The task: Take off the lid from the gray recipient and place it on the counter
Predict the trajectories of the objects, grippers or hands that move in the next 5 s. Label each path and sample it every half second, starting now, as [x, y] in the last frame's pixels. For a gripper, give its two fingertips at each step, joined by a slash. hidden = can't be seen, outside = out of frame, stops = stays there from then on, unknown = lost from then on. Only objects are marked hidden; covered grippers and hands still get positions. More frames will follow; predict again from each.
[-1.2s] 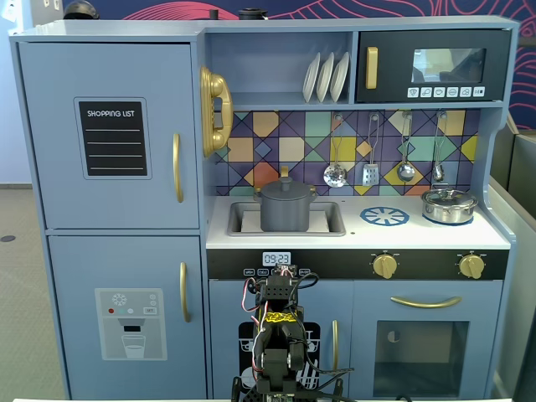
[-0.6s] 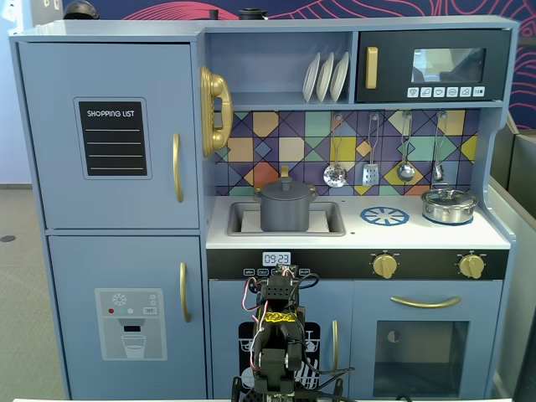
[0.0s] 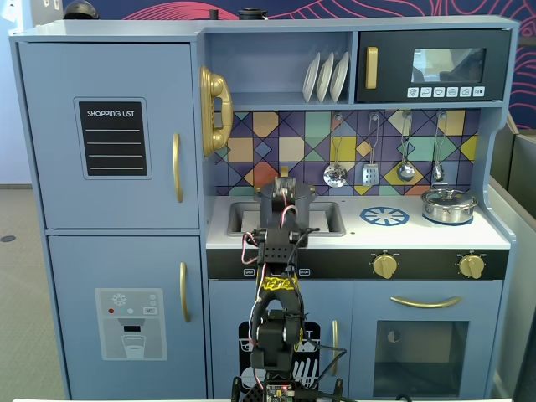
gray pot lid: [286, 189] [286, 189] [286, 189] [286, 189] [286, 189] [286, 186] [298, 178] [334, 180] [376, 196] [379, 218] [380, 230]
black robot gripper: [282, 206]/[288, 206] [278, 190]/[295, 189] [278, 185]/[299, 183] [276, 183]/[296, 181] [280, 183]/[291, 183] [281, 180]/[290, 180] [293, 172]/[302, 173] [328, 173]/[337, 175] [372, 188]/[381, 191] [374, 210]/[383, 213] [377, 220]/[385, 224]

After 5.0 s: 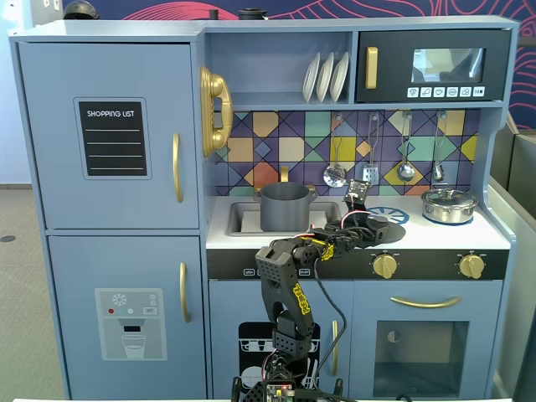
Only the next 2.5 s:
black robot gripper: [377, 221]/[385, 224] [373, 218]/[381, 221] [374, 218]/[395, 222] [340, 238]/[356, 241] [306, 258]/[316, 260] [279, 275]/[284, 275]

